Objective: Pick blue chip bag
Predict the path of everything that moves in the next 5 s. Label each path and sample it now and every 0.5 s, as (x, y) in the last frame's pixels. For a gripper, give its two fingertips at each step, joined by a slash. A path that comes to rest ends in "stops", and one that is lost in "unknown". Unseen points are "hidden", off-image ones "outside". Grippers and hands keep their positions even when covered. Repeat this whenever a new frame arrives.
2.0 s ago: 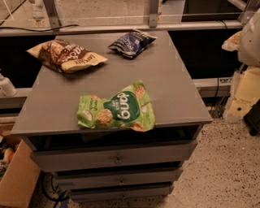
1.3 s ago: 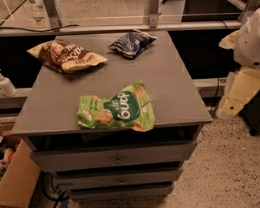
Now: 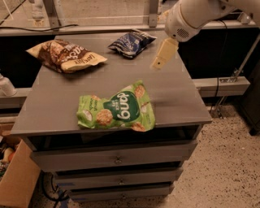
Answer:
blue chip bag: (132, 43) (132, 43) (132, 43) (132, 43) (132, 43) (128, 44) (125, 44) (123, 44) stops
robot gripper: (154, 68)/(158, 18) (153, 67)/(158, 18) (144, 62)/(151, 22) (134, 60)/(142, 26) (125, 62)/(133, 30) (122, 62)/(126, 33) (122, 61)/(123, 34) (123, 59)/(121, 35) stops

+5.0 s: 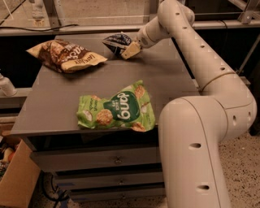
blue chip bag: (122, 44) (122, 44) (123, 44) (123, 43) (123, 43) (123, 43) (122, 43) (121, 43) (120, 43) (122, 41) (126, 35)
robot gripper: (123, 58)/(121, 35) (123, 57)/(122, 35) (123, 56)/(123, 33) (123, 57)/(123, 32) (121, 59)/(121, 32) (120, 59)/(120, 32) (118, 55)/(120, 32) (118, 53)/(120, 32) (120, 52)/(121, 33) (122, 49)/(123, 33) (126, 41)/(126, 27)

